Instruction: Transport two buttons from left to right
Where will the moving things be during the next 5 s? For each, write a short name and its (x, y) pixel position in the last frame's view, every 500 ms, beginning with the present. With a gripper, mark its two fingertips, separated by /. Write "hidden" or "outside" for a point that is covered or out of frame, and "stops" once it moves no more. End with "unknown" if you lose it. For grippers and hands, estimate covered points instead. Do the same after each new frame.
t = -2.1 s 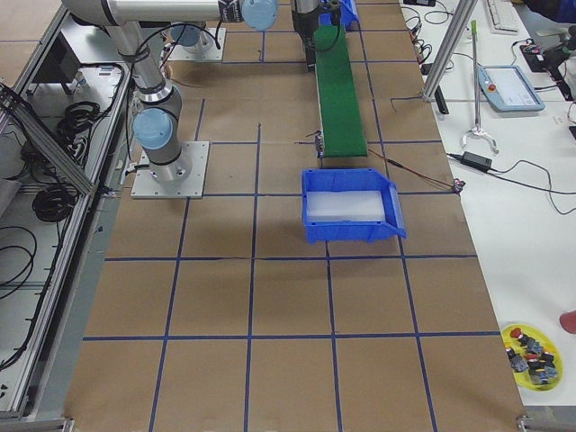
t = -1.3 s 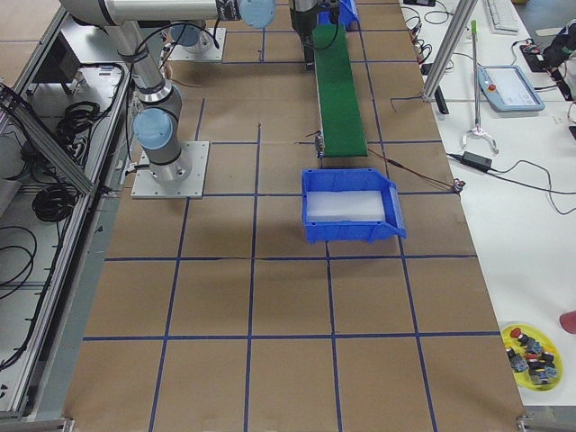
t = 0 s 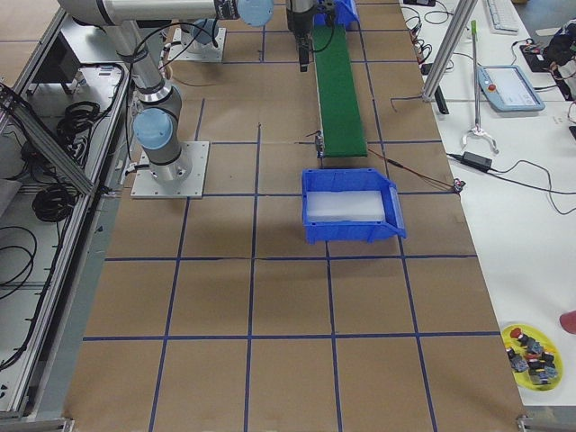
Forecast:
robot's left gripper: outside outside outside outside/(316, 6) (310, 6)/(310, 16) (308, 8)/(308, 16) (306, 9)/(307, 14) outside outside outside (340, 4)/(342, 8)

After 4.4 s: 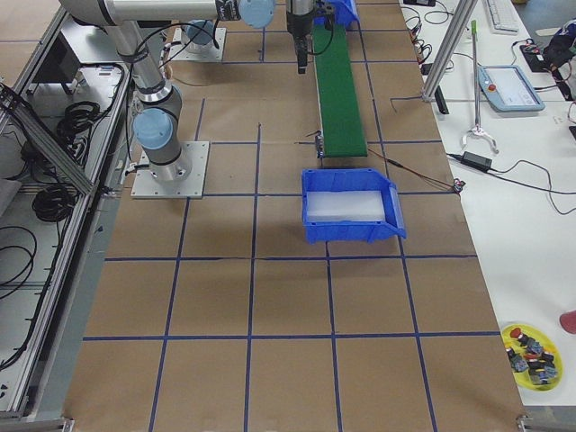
yellow-capped push button: hidden hidden (330, 23) (331, 30) (332, 37) (333, 40) (333, 43) (334, 46) (334, 49) (335, 52) (335, 54)
robot's left gripper: outside (340, 1)/(342, 6) (334, 19)/(336, 24) (331, 31)/(333, 36) (331, 27)/(334, 36) (334, 5)/(339, 16) outside outside outside outside outside/(333, 4)

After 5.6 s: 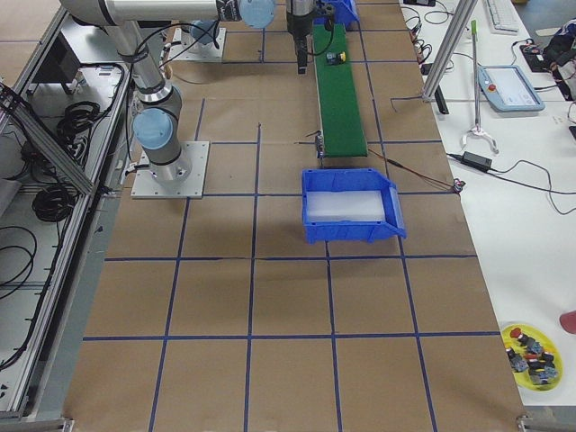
yellow-capped push button: (336, 58) (336, 61) (337, 63) (337, 66) (338, 69) (338, 73) (339, 76) (340, 80) (340, 84) (340, 87) (341, 91)
robot's left gripper: (330, 4)/(332, 14) (329, 7)/(330, 15) (327, 10)/(328, 13) outside outside outside (335, 9)/(337, 13) (333, 21)/(335, 25) (330, 27)/(332, 31) stops
robot's right gripper: (299, 55)/(302, 73) (300, 55)/(302, 73) (300, 55)/(302, 73) (300, 55)/(302, 73) (300, 54)/(302, 73) (300, 54)/(302, 73) (300, 54)/(302, 73) (300, 54)/(302, 73) (299, 55)/(302, 73) (300, 56)/(302, 74) (312, 58)/(315, 76)

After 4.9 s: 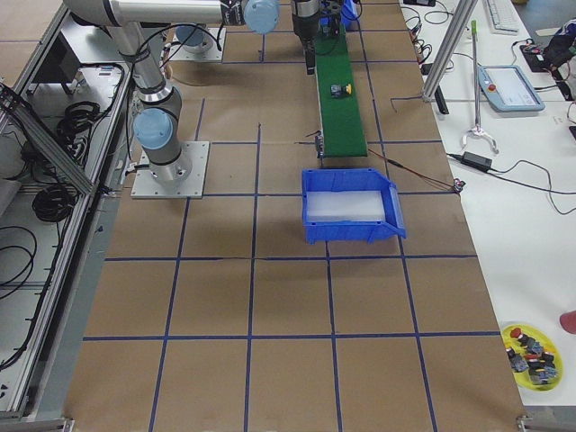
yellow-capped push button: (341, 90) (342, 94) (342, 98) (343, 102) (343, 105) (344, 109) (346, 113) (347, 121) (349, 143) (350, 166) (350, 185)
red-capped push button: (329, 32) hidden hidden hidden hidden hidden hidden hidden hidden hidden (335, 61)
robot's left gripper: (330, 27)/(333, 33) (334, 10)/(339, 21) outside/(335, 3) outside outside stops
robot's right gripper: (309, 56)/(311, 74) (323, 69)/(326, 87) (331, 79)/(334, 96) (338, 88)/(339, 105) (341, 93)/(342, 111) (340, 98)/(341, 116) (341, 106)/(342, 122) (344, 116)/(345, 124) (363, 116)/(366, 123) (361, 142)/(363, 151) (343, 191)/(345, 201)

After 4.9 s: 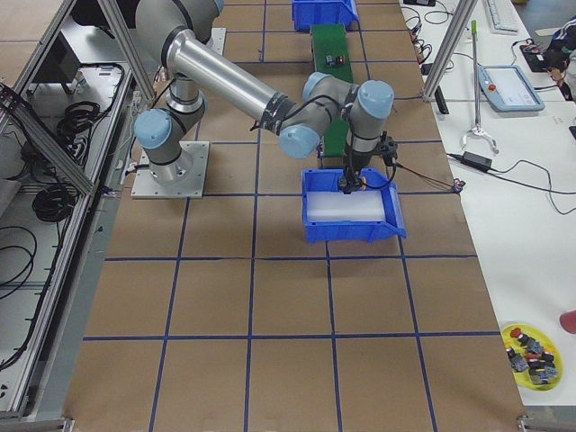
yellow-capped push button: (352, 184) (343, 191) (334, 199) (325, 207) stops
red-capped push button: (335, 60) (335, 63) (336, 66) (337, 69) (337, 73) (337, 76) (338, 79) (338, 82) (339, 86) (340, 90) (341, 93)
robot's right gripper: (345, 184)/(347, 194) (331, 200)/(333, 210) (323, 204)/(325, 214) (321, 203)/(323, 215) (326, 194)/(330, 216) (336, 182)/(341, 205) (362, 135)/(363, 157) (359, 83)/(359, 101) (350, 79)/(351, 97) (345, 82)/(346, 100) (345, 85)/(345, 104)

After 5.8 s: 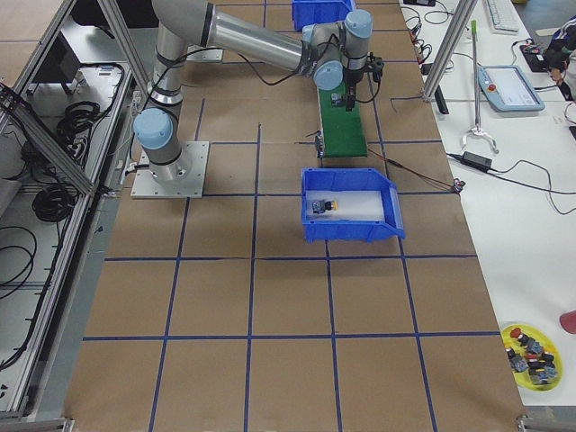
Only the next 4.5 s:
red-capped push button: (341, 99) (342, 103) (343, 107) (345, 110) (349, 112) (353, 124) (358, 161) (362, 193) (359, 205) (356, 208)
robot's right gripper: (349, 91)/(349, 110) (347, 92)/(347, 110) (344, 96)/(345, 114) (341, 102)/(342, 118) (342, 111)/(343, 119) (353, 115)/(355, 122) (359, 154)/(362, 163) (357, 190)/(361, 201) (356, 201)/(360, 212) (352, 204)/(355, 215)

